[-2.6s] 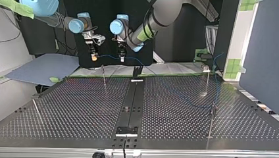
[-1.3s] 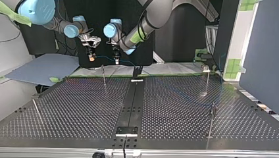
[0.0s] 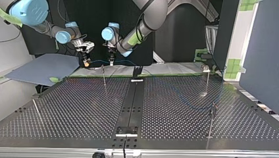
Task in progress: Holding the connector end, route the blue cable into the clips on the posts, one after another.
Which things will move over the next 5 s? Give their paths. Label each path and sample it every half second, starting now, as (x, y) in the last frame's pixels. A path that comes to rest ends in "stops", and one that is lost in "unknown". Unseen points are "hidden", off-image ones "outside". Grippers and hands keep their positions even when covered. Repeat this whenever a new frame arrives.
robot's left gripper: (112, 65) (113, 66) (111, 67) (112, 68) (111, 69) (110, 71) (111, 70) (108, 66) (108, 65) (108, 66) (108, 70)
robot's right gripper: (88, 63) (90, 64) (91, 65) (89, 68) (89, 70) (88, 73) (87, 73) (88, 69) (87, 67) (84, 69) (84, 69)

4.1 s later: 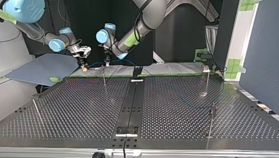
blue cable: (168, 86) (168, 86) (168, 86) (167, 87) (165, 88) (163, 91) (163, 92) (163, 92) (164, 90) (165, 88) (168, 85)
robot's left gripper: (108, 65) (108, 67) (110, 71) (111, 72) (113, 75) (114, 80) (116, 81) (115, 80) (115, 79) (115, 77) (112, 73)
robot's right gripper: (86, 68) (84, 69) (84, 70) (85, 71) (84, 73) (83, 74) (82, 76) (83, 76) stops

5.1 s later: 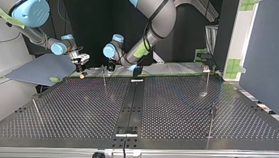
robot's left gripper: (109, 73) (107, 69) (111, 62) (108, 62) (107, 63) (106, 64) (106, 63) (107, 63) (106, 63) (109, 69) (115, 67)

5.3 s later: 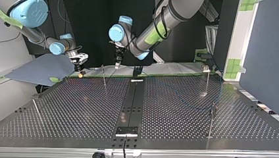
blue cable: (167, 86) (167, 86) (167, 86) (166, 86) (165, 85) (161, 85) (159, 85) stops
robot's left gripper: (117, 66) (120, 65) (126, 59) (133, 55) (139, 51) (145, 45) (151, 39) stops
robot's right gripper: (82, 74) (82, 74) (82, 74) (81, 74) (80, 73) (74, 76) (70, 78) stops

